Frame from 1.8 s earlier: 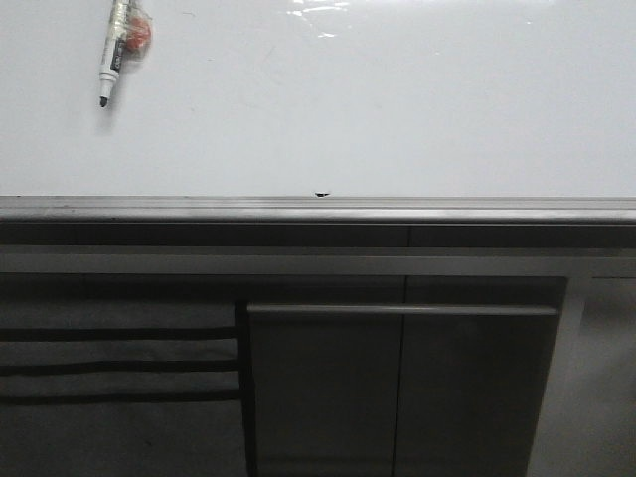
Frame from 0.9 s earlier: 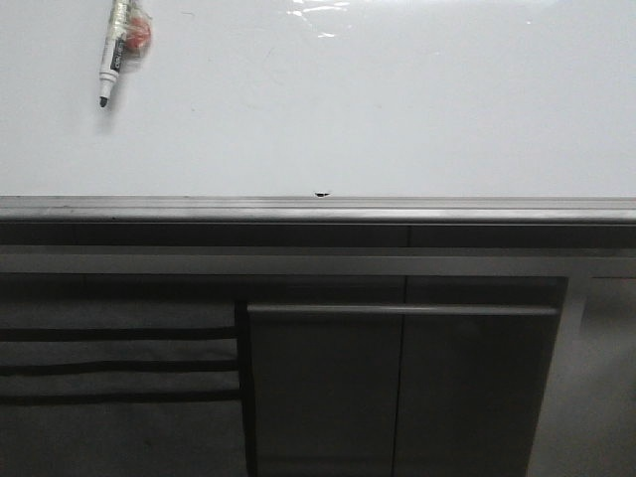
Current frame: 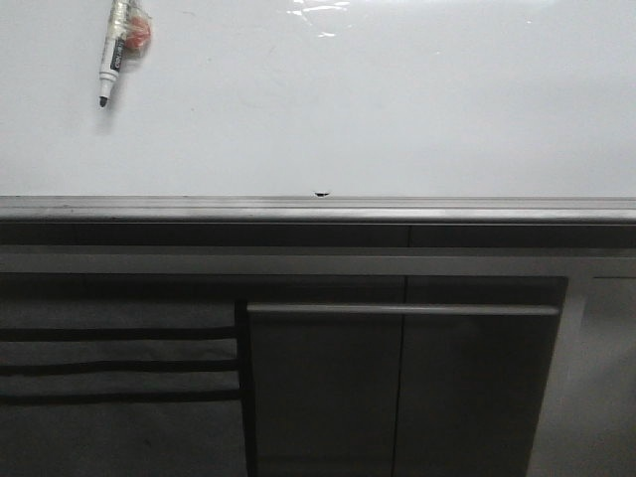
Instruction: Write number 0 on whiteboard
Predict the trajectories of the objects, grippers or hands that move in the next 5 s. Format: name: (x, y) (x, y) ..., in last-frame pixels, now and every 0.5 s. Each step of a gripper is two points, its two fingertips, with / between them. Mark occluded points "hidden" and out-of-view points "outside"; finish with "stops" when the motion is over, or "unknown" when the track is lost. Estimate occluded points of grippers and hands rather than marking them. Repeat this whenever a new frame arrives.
whiteboard marker with taped red magnet: (118, 44) (118, 44) (118, 44) (118, 44) (118, 44) (124, 60) (131, 80) (163, 125) (249, 126) (289, 85) (297, 84)
left gripper: outside outside outside (70, 34)/(2, 36) (122, 75)/(67, 74) (125, 105)/(83, 95) (115, 132)/(86, 111) (122, 186)/(109, 149) (179, 202)/(176, 144) (210, 169)/(210, 104) (219, 166)/(219, 102)
right gripper: outside outside outside outside outside outside outside outside outside (421, 66)/(411, 11) (379, 100)/(378, 26)

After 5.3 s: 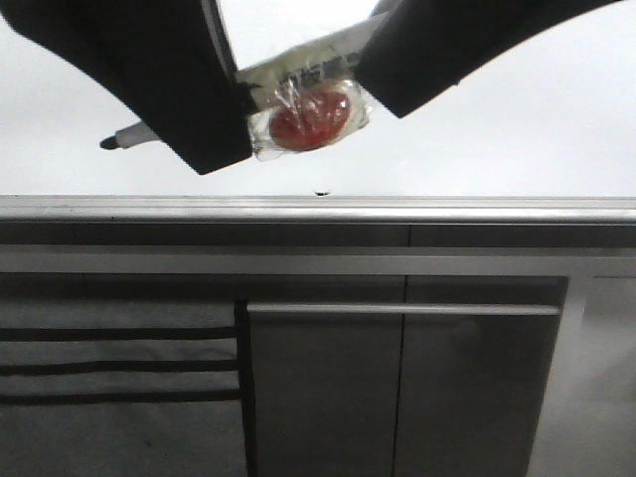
whiteboard marker with taped red magnet: (304, 82) (302, 77) hidden (621, 2) (604, 5) (533, 40) (442, 56) (403, 127) (385, 103) (398, 72) (488, 88)
left gripper: (227, 163)/(227, 99) (229, 159)/(221, 87) outside outside outside outside outside outside outside outside (110, 134)/(83, 73)
right gripper: (378, 99)/(382, 30) (376, 93)/(382, 28) outside outside outside (564, 44)/(578, 26) (464, 55)/(483, 46) (423, 122)/(446, 117) (417, 97)/(434, 82) (450, 66)/(455, 34) (577, 80)/(559, 28)

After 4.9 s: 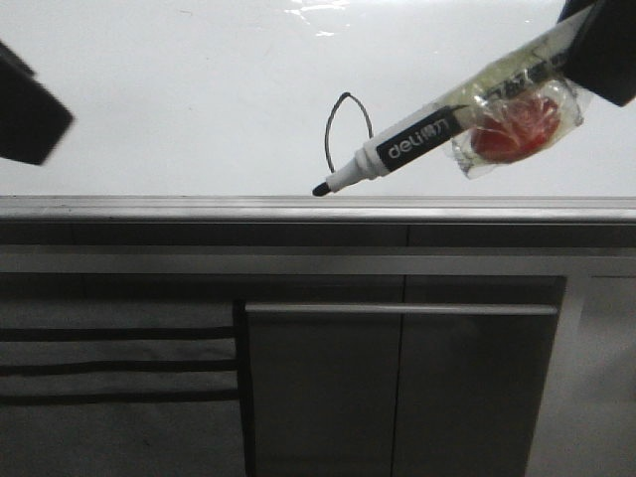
whiteboard marker with taped red magnet: (502, 99) (433, 42) (422, 26) (425, 28) (427, 30) (251, 17) (109, 11) (105, 36) (103, 47) stops
left gripper: (58, 141)/(28, 80) (318, 105)/(304, 48) (364, 142)/(348, 62) (360, 129)/(344, 65) (356, 115)/(340, 68) (223, 78)/(201, 55) (116, 53)/(88, 51) (109, 79)/(83, 76) (106, 90)/(81, 86) (106, 89)/(64, 87) outside
right gripper: (592, 89)/(574, 35) (515, 42)/(499, 2) (499, 30)/(485, 0) (500, 30)/(486, 0) (501, 30)/(487, 0) outside outside outside outside outside outside

